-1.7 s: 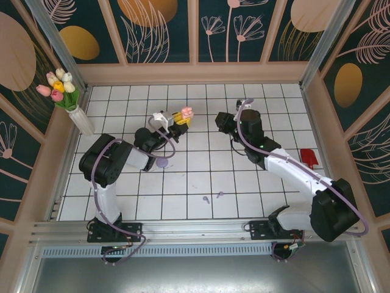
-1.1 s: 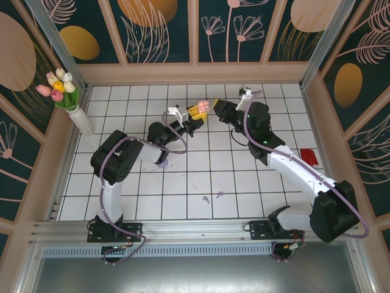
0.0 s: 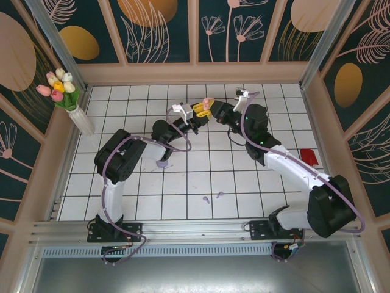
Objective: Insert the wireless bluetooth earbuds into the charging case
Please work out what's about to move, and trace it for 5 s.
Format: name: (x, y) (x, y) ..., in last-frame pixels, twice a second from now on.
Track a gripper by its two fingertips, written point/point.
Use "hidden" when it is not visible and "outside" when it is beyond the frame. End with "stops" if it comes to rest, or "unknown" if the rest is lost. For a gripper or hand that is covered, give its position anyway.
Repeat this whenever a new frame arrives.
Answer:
robot's right gripper: (211, 102)/(213, 102) (210, 102)/(212, 103) (210, 103)/(213, 103) (211, 101)/(213, 102) (212, 99)/(214, 100) (211, 101)/(213, 101) (211, 102)/(213, 102) (211, 103)/(213, 104) (210, 104)/(214, 105) (210, 105)/(217, 107) (222, 104)/(229, 108)

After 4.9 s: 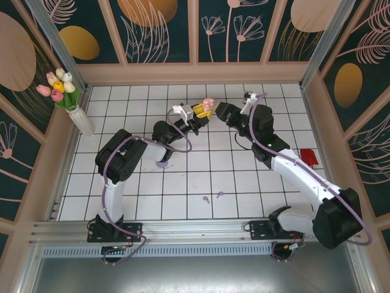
pink earbud charging case: (208, 104) (208, 110) (208, 116) (213, 115) (214, 113) hidden hidden hidden (211, 130) stops
robot's left gripper: (208, 107)/(211, 110) (208, 118)/(210, 122) (208, 118)/(210, 121) (212, 115)/(214, 118) (213, 115)/(215, 115) (211, 128)/(214, 127) (202, 128)/(212, 124) (155, 99)/(170, 90) (108, 99)/(123, 85) (106, 103)/(121, 89) (107, 103)/(122, 90)
robot's right gripper: (218, 104)/(225, 108) (218, 82)/(225, 85) (207, 104)/(210, 104) (228, 111)/(235, 114) (230, 121)/(237, 125) (222, 123)/(229, 126) (216, 126)/(227, 132) (188, 142)/(200, 145) (158, 155)/(172, 153) (159, 164)/(172, 160) (159, 166)/(171, 161)

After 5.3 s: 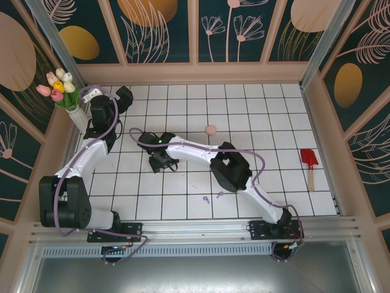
purple earbud charging case: (162, 162) (162, 162) hidden hidden (200, 159) (200, 159) (200, 159) (200, 159) (205, 149) (205, 145) (203, 148)
robot's left gripper: (109, 103)/(124, 90) (112, 103)/(127, 90) (126, 105)/(140, 94) (142, 109)/(155, 100) (143, 109)/(156, 100) (144, 110)/(157, 101) (145, 110)/(157, 101) (146, 110)/(158, 101) (154, 114)/(166, 107) (165, 126)/(176, 122) (162, 123)/(173, 119)
robot's right gripper: (159, 168)/(171, 162) (161, 167)/(169, 162) (183, 159)/(193, 157) (196, 161)/(208, 161) (195, 161)/(207, 158) (195, 161)/(207, 158) (195, 162)/(206, 157) (196, 161)/(204, 158) (199, 148)/(208, 149) (207, 129)/(212, 133) (202, 138)/(213, 141)

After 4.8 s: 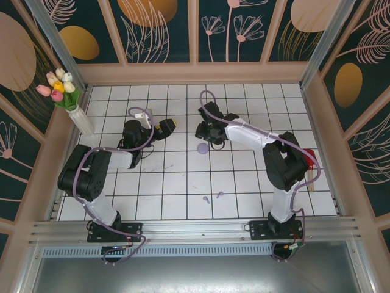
purple earbud charging case: (203, 148) (202, 148) (202, 148) (201, 149) (196, 153) (192, 155) (192, 156) (192, 156) (192, 156) (195, 149) (201, 139)
robot's left gripper: (164, 126)/(175, 121) (159, 116)/(172, 112) (159, 117)/(172, 113) (159, 117)/(172, 113) (159, 116)/(172, 113) (156, 115)/(170, 111) (144, 109)/(158, 104) (144, 109)/(158, 105) (144, 109)/(158, 105) (145, 109)/(159, 105) (150, 112)/(162, 107)
robot's right gripper: (201, 134)/(212, 138) (201, 143)/(212, 146) (193, 144)/(206, 144) (194, 147)/(206, 144) (189, 153)/(202, 150) (189, 159)/(202, 155) (185, 154)/(198, 151) (186, 157)/(199, 154) (186, 157)/(198, 154) (187, 157)/(197, 154) (194, 146)/(204, 146)

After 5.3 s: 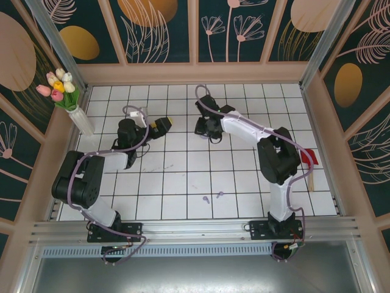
purple earbud charging case: (204, 133) (205, 123) (201, 122) (199, 122) (198, 122) (198, 122) (198, 122) (199, 122) (199, 121) (205, 126) (210, 127)
robot's left gripper: (160, 123)/(170, 119) (175, 130)/(183, 129) (184, 130)/(191, 131) (189, 127)/(195, 127) (192, 124)/(198, 124) (195, 122)/(199, 122) (196, 121)/(200, 121) (198, 121)/(200, 121) (198, 120)/(200, 121) (207, 127)/(208, 128) (211, 127)/(212, 128)
robot's right gripper: (200, 132)/(210, 134) (202, 119)/(210, 124) (197, 118)/(204, 124) (195, 118)/(202, 124) (194, 117)/(200, 123) (193, 118)/(200, 124) (193, 118)/(199, 124) (194, 118)/(200, 125) (194, 114)/(202, 123) (225, 113)/(233, 120) (222, 127)/(229, 131)

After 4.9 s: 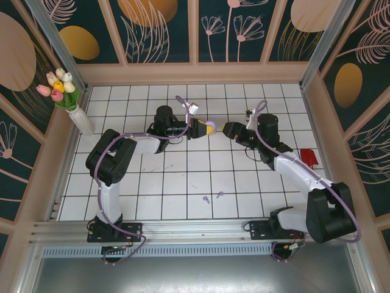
robot's left gripper: (211, 127)/(212, 128) (211, 128)/(212, 129) (210, 125)/(211, 127) (209, 124)/(211, 126) (209, 123)/(210, 125) (206, 121)/(208, 124) stops
robot's right gripper: (223, 127)/(230, 131) (212, 124)/(219, 134) (208, 117)/(214, 129) (204, 117)/(209, 127) (205, 117)/(208, 125) (206, 116)/(209, 124) (206, 115)/(208, 123) (225, 109)/(231, 120) (216, 119)/(225, 123) (214, 123)/(222, 126) (217, 124)/(224, 127)

